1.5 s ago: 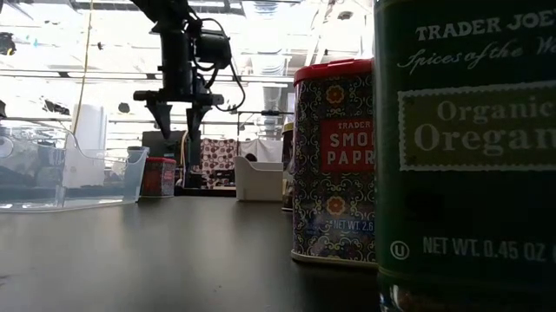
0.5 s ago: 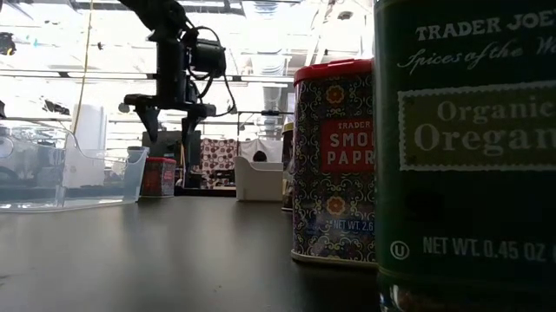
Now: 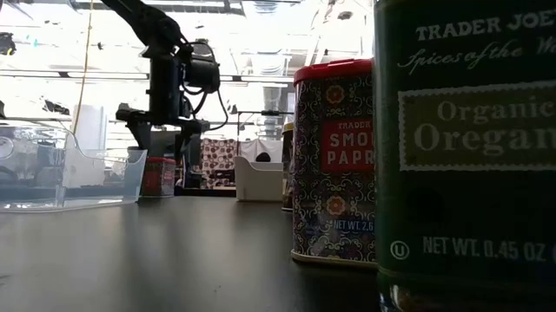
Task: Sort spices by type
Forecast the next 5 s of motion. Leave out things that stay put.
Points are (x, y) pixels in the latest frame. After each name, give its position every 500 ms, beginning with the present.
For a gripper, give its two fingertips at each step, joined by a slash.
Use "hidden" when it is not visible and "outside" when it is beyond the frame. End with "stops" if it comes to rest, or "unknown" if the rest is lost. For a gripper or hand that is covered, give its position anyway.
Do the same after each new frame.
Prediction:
red-lidded smoked paprika tin: (157, 177) (157, 177) (157, 177) (160, 177) (183, 159) (210, 137) (236, 139) (262, 141) (269, 155) (266, 166) (267, 173)
robot's left gripper: (149, 156)/(177, 162) (146, 162)/(175, 167) (151, 162)/(177, 166) (154, 163)/(174, 166) (159, 161)/(179, 164) (204, 123)/(220, 122) (253, 87)/(263, 82) (274, 112)/(277, 109) (269, 145)/(269, 145) (269, 153)/(268, 154) (267, 158)/(265, 159)

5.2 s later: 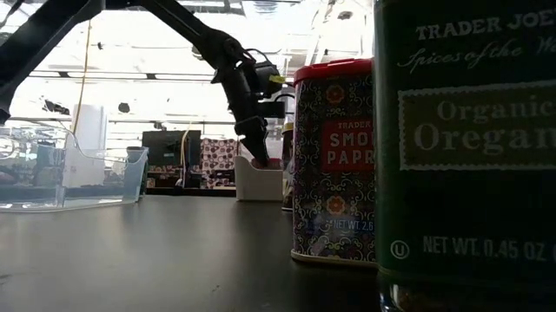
robot's left gripper: (266, 163)/(265, 165) (268, 163)/(265, 165) (267, 163)/(265, 165) (267, 162)/(265, 165) (263, 155)/(263, 156) (258, 132)/(267, 127) (243, 91)/(255, 81) (198, 42)/(220, 32) outside outside outside
robot's right gripper: (394, 84)/(405, 111) (393, 86)/(406, 112) (393, 86)/(406, 112) (393, 86)/(406, 112) (394, 86)/(406, 112) (398, 92)/(411, 117) (401, 94)/(413, 118) (408, 78)/(417, 104) (424, 45)/(424, 86) (429, 45)/(429, 88) (432, 50)/(432, 92)

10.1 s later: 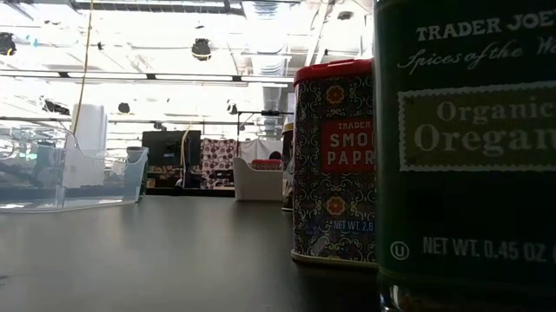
glass onion seasoning jar: hidden (70, 76) (209, 61) (288, 62) (321, 82) hidden hidden hidden hidden hidden hidden
yellow jar lid: hidden (49, 25) (187, 29) (267, 39) (302, 59) (310, 57) (311, 59) (311, 60) (315, 59) (317, 58) (320, 57)
robot's left gripper: outside (50, 57)/(87, 42) (195, 53)/(215, 35) (278, 51)/(287, 36) (310, 75)/(319, 61) (313, 73)/(325, 58) (311, 75)/(325, 62) (311, 75)/(326, 62) (316, 72)/(332, 59) (318, 70)/(334, 56) (320, 69)/(337, 54)
robot's right gripper: (437, 57)/(437, 97) (432, 71)/(433, 107) (397, 56)/(399, 89) (386, 12)/(390, 53) (405, 68)/(409, 89) (358, 91)/(361, 105) (333, 94)/(338, 102) (330, 86)/(338, 93) (328, 100)/(337, 106) (331, 109)/(342, 113) (333, 110)/(340, 111)

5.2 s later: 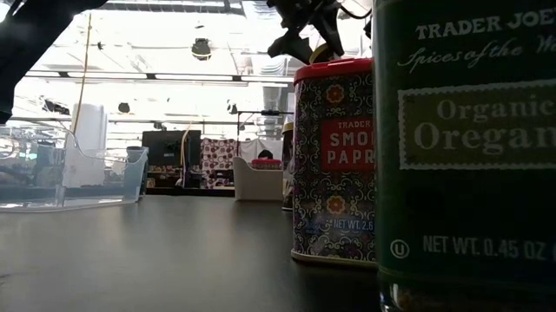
glass onion seasoning jar: hidden hidden (354, 69) hidden hidden hidden (381, 40) (350, 28) (332, 27) (327, 30) (327, 32)
yellow jar lid: (321, 56) (321, 56) (278, 192) (267, 196) (255, 200) stops
robot's left gripper: (322, 68)/(338, 53) (320, 69)/(337, 55) (321, 68)/(343, 52) (331, 37)/(351, 21) (325, 82)/(346, 74) (304, 78)/(321, 58) (303, 61)/(317, 35) (305, 44)/(320, 18) (322, 35)/(342, 12) (322, 43)/(340, 22) (324, 40)/(337, 26)
robot's right gripper: (333, 110)/(339, 111) (334, 111)/(340, 112) (359, 101)/(365, 103) (385, 88)/(392, 96) (403, 72)/(410, 80) (403, 68)/(410, 78) (375, 58)/(383, 70) (335, 48)/(344, 61) (315, 45)/(325, 55) stops

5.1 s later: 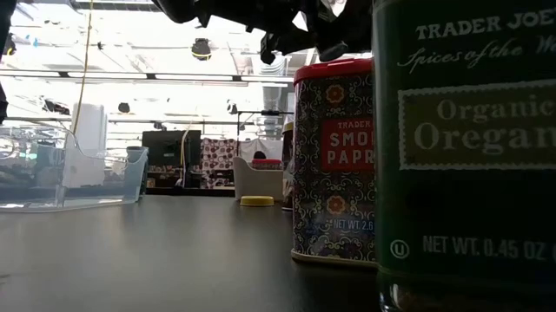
glass onion seasoning jar: (327, 32) (327, 36) (319, 49) (303, 53) (270, 49) (239, 79) (212, 110) (205, 144) (216, 165) stops
robot's left gripper: (324, 40)/(337, 26) (324, 43)/(337, 28) (321, 46)/(335, 32) (306, 47)/(319, 35) (281, 42)/(293, 31) (243, 58)/(258, 50) (225, 97)/(238, 88) (220, 135)/(230, 130) (228, 148)/(239, 143) stops
robot's right gripper: (316, 47)/(327, 57) (316, 50)/(327, 60) (315, 51)/(331, 65) (321, 63)/(338, 72) (329, 83)/(343, 84) (329, 84)/(343, 84) (331, 87)/(344, 87) stops

